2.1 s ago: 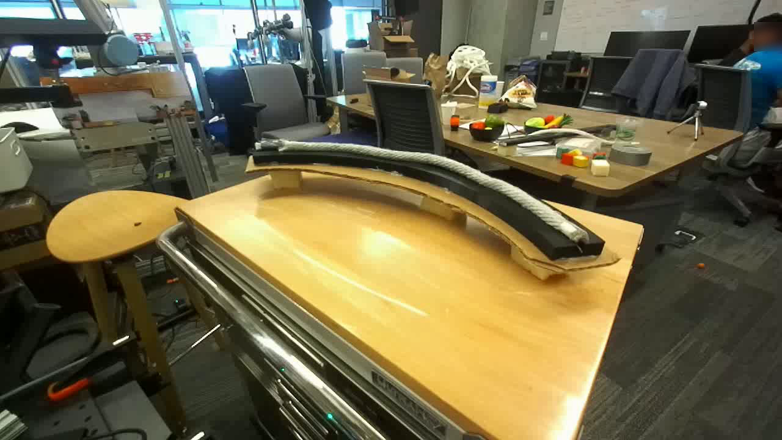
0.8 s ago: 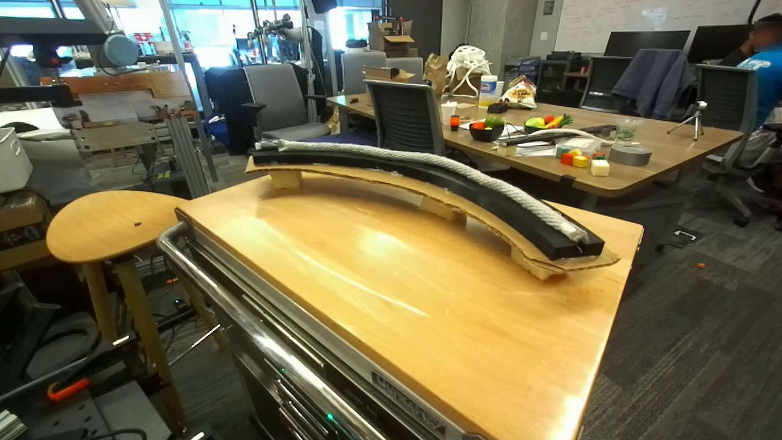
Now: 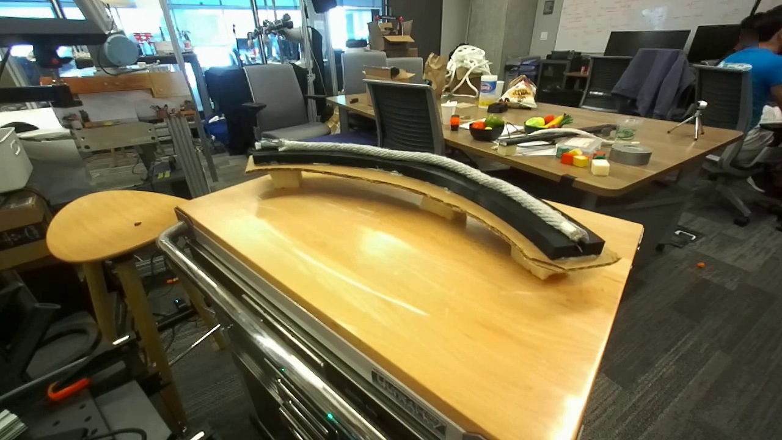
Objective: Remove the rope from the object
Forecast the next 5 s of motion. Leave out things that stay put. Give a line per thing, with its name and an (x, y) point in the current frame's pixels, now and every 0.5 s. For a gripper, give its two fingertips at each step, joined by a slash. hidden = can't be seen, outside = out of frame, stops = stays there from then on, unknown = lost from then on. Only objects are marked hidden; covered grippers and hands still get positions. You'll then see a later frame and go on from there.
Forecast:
black two-finger gripper: outside outside outside outside outside outside outside outside outside (481, 92)/(588, 92) (497, 102)/(600, 99)

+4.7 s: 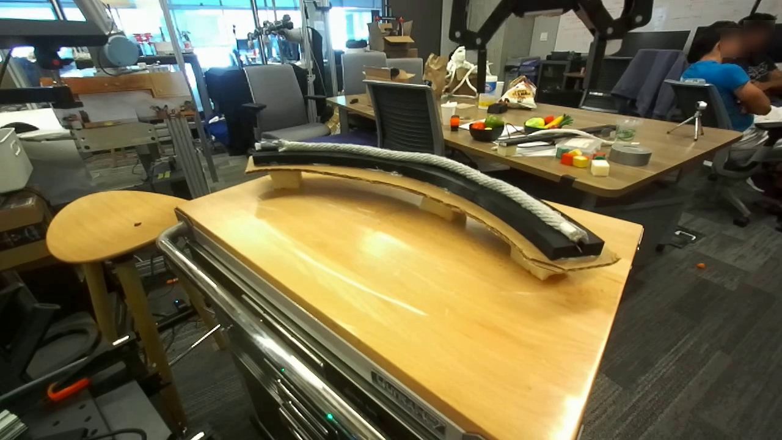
white rope: (436, 161) (436, 161) (436, 161) (436, 161) (436, 161) (436, 161) (436, 161) (428, 161) (419, 215) (429, 248) (431, 254)
black two-finger gripper: (481, 92)/(588, 92) (505, 107)/(606, 102) (529, 122)/(623, 113) (538, 155)/(627, 143) (537, 200)/(616, 186) (537, 230)/(587, 220) (549, 229)/(568, 223) (525, 212)/(541, 207) (514, 242)/(534, 236) (495, 274)/(551, 270) (435, 185)/(525, 181)

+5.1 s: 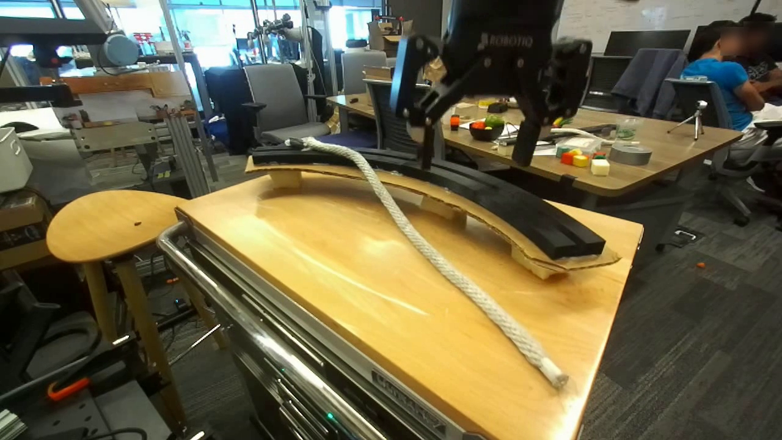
white rope: (431, 254) (431, 254) (431, 254) (431, 254) (432, 255) (432, 256) (433, 257) (435, 259) (440, 263) (444, 267) (439, 253)
black two-finger gripper: (425, 169)/(520, 165) (428, 159)/(522, 152) (358, 140)/(424, 124) (307, 128)/(353, 105) (305, 132)/(348, 111) (310, 139)/(342, 122) (315, 145)/(336, 133) (319, 149)/(332, 141) (322, 149)/(332, 143) (326, 149)/(332, 145) (282, 172)/(291, 167)

